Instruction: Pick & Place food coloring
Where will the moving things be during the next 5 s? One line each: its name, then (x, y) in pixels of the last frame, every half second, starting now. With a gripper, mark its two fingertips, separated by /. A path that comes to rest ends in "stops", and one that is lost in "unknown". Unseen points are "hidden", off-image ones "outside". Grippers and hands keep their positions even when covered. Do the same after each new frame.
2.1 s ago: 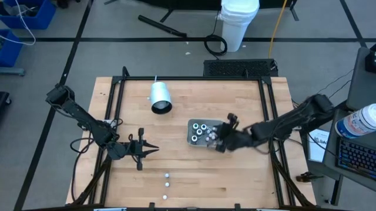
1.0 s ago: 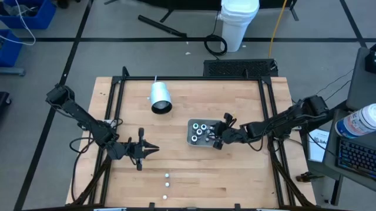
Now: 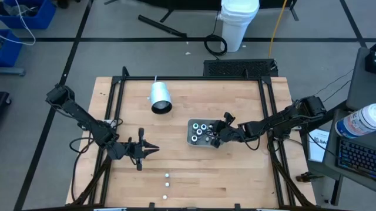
robot's left gripper: (160, 148)/(160, 150) (160, 148)/(160, 150) (160, 148)/(160, 150) (160, 148)/(160, 150) (160, 148)/(160, 150) (163, 141)/(163, 143) (165, 143)/(165, 145) (166, 172)/(164, 175) (169, 173)/(162, 179) (173, 172)/(166, 176) (172, 174)/(164, 179)
robot's right gripper: (208, 126)/(209, 124) (208, 127)/(209, 125) (208, 128)/(209, 126) (207, 129)/(210, 124) (224, 122)/(224, 121) (229, 131)/(229, 131) stops

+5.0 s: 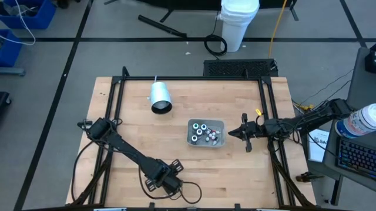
robot's left gripper: (172, 174)/(164, 179) (171, 173)/(165, 177) (171, 173)/(165, 177) (169, 175)/(166, 177) (161, 165)/(161, 166) (167, 154)/(166, 154) (171, 167)/(170, 169) (171, 184)/(164, 190) (174, 183)/(167, 190) (171, 184)/(165, 191) (171, 182)/(165, 188)

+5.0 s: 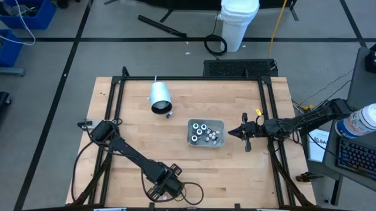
robot's left gripper: (171, 182)/(165, 188) (170, 182)/(167, 186) (169, 184)/(166, 186) (196, 155)/(194, 157) (215, 126)/(213, 129) (218, 128)/(216, 130) (218, 130)/(216, 132) (218, 131)/(216, 133) (219, 130)/(215, 134) (215, 127)/(211, 132) (155, 123)/(155, 123)

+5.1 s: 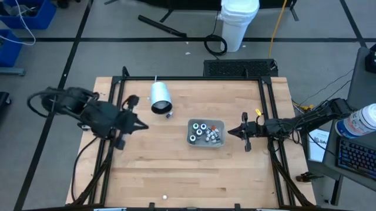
robot's left gripper: (151, 127)/(151, 127) (160, 148)/(160, 148) (157, 148)/(157, 148) (158, 141)/(157, 143) (158, 142)/(157, 144) (158, 142)/(157, 144) (158, 142)/(157, 144) (157, 145)/(157, 147) (161, 155)/(161, 155) (166, 171)/(166, 172) (169, 190)/(168, 194)
robot's right gripper: (228, 132)/(228, 132) (228, 132)/(228, 132) (228, 133)/(228, 133) (221, 136)/(221, 136) (191, 171)/(191, 170) (172, 198)/(168, 188) (169, 200)/(165, 191) (184, 180)/(183, 175) (216, 154)/(216, 154) (227, 146)/(227, 146) (231, 143)/(231, 143)

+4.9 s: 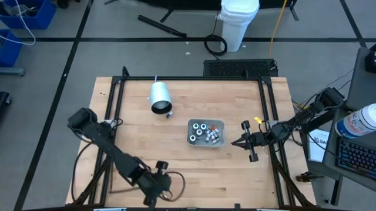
robot's left gripper: (169, 187)/(168, 189) (170, 198)/(166, 208) (167, 194)/(164, 205) (168, 192)/(164, 202) (168, 190)/(164, 200) (167, 193)/(166, 197) (170, 197)/(168, 200) (183, 174)/(182, 177) (212, 130)/(210, 133) (217, 124)/(215, 127) (215, 125)/(213, 127)

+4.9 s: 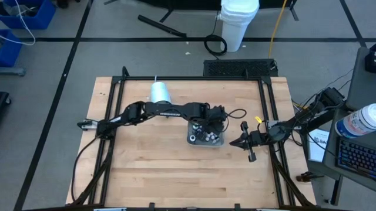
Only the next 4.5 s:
robot's left gripper: (215, 126)/(213, 128) (215, 127)/(213, 129) (217, 126)/(214, 131) (204, 118)/(201, 125) (174, 133)/(174, 133) (171, 129)/(170, 130) (175, 115)/(175, 115) (176, 112)/(175, 112) (167, 129)/(167, 129) (157, 129)/(157, 129)
robot's right gripper: (230, 143)/(230, 143) (229, 144)/(229, 144) (229, 144)/(229, 143) (229, 144)/(229, 144) (229, 144)/(229, 144) (229, 144)/(229, 144) (228, 142)/(228, 142) (228, 143)/(228, 143) (228, 140)/(228, 139) (218, 109)/(218, 109)

